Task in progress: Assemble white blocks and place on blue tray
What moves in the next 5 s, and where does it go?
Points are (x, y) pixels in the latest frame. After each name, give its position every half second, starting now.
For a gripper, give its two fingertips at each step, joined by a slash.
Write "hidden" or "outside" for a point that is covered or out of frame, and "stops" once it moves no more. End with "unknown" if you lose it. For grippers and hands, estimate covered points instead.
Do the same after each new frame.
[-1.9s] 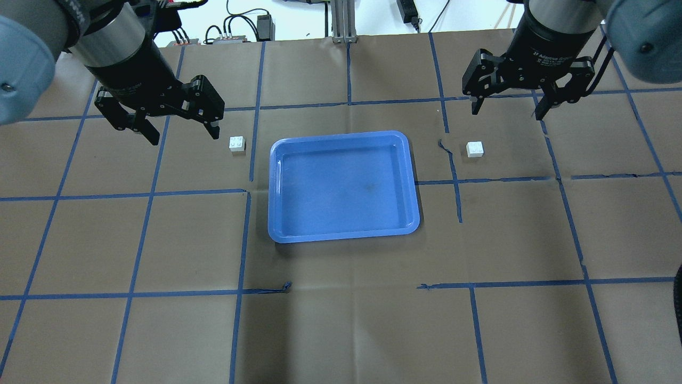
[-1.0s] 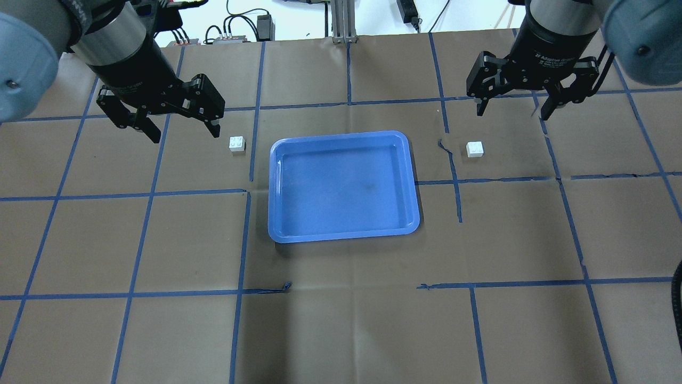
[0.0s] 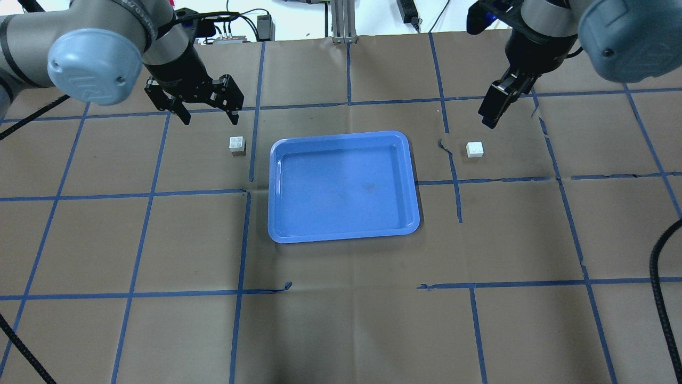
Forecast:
white block: (237, 144) (237, 144) (237, 144) (235, 142) (234, 140) (237, 139) (264, 139) (279, 140) hidden hidden hidden
robot's left gripper: (189, 121)/(233, 120) (201, 123)/(239, 125) (210, 132)/(244, 133) (218, 139)/(250, 140) (228, 140)/(243, 141) (231, 134)/(243, 135) (270, 131)/(281, 139) (296, 138)/(299, 150) (321, 161)/(322, 173) (328, 177)/(329, 190) (330, 177)/(330, 191)
robot's right gripper: (484, 123)/(523, 97) (518, 123)/(527, 86) (544, 106)/(539, 70) (538, 109)/(527, 76) (511, 120)/(500, 89) (496, 141)/(486, 111) (488, 157)/(479, 127) (484, 164)/(476, 134) (483, 165)/(476, 135) (479, 157)/(475, 141) (479, 153)/(476, 141)

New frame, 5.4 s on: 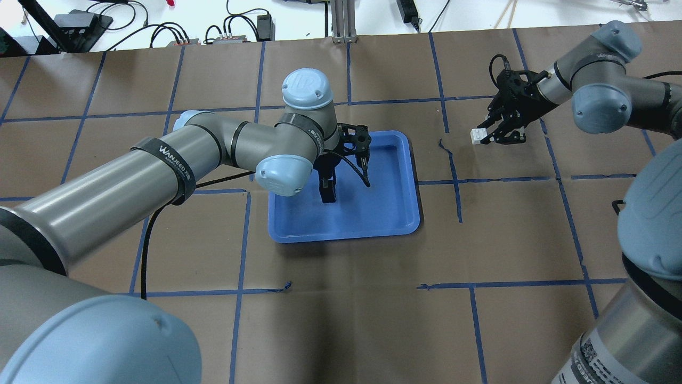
white block: (478, 135) (475, 127) (458, 126) (400, 144) (361, 159) (352, 170) (349, 177) (345, 183) (342, 187) stops
robot's left gripper: (329, 168)/(330, 196) (325, 146)/(329, 180) (288, 128)/(297, 166) (235, 133)/(254, 170) (215, 138)/(255, 164) (206, 135)/(258, 144) (203, 133)/(258, 137) (202, 132)/(258, 136) stops
robot's right gripper: (480, 147)/(478, 135) (486, 125)/(484, 112) (455, 137)/(454, 124) (401, 146)/(402, 133) (365, 164)/(365, 151) (354, 174)/(354, 161) (351, 186)/(351, 173) (347, 191)/(347, 178) (346, 192)/(346, 179) (343, 195)/(343, 182) (341, 197)/(341, 184)

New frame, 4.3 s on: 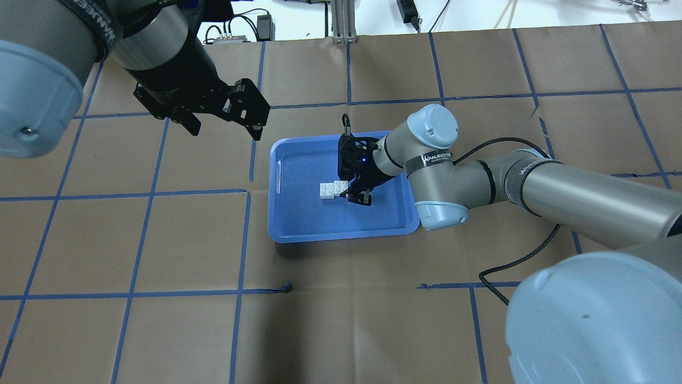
robot's left gripper: (200, 130)/(256, 133) (199, 129)/(255, 132) (197, 129)/(253, 132) (198, 128)/(254, 131) (198, 127)/(254, 130) (198, 123)/(254, 126) (192, 119)/(250, 122) (198, 114)/(254, 117) (200, 109)/(255, 112) (196, 112)/(252, 115) (189, 121)/(246, 122)
robot's right gripper: (345, 194)/(345, 181) (341, 196)/(341, 183) (341, 198)/(341, 184) (341, 198)/(342, 185) (341, 197)/(341, 184) (341, 196)/(341, 183) (341, 196)/(341, 183) (341, 197)/(341, 184) (341, 198)/(342, 183) (341, 200)/(342, 180) (344, 198)/(347, 163)

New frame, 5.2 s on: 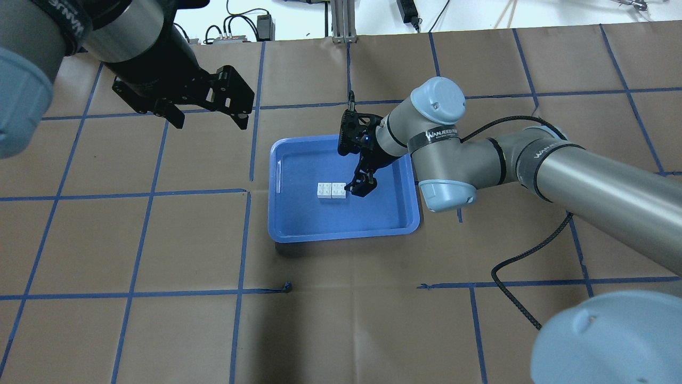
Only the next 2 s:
robot's right gripper: (346, 192)/(350, 157) (366, 168)/(378, 136) (398, 145)/(429, 122) (448, 126)/(496, 118) (481, 119)/(539, 118)

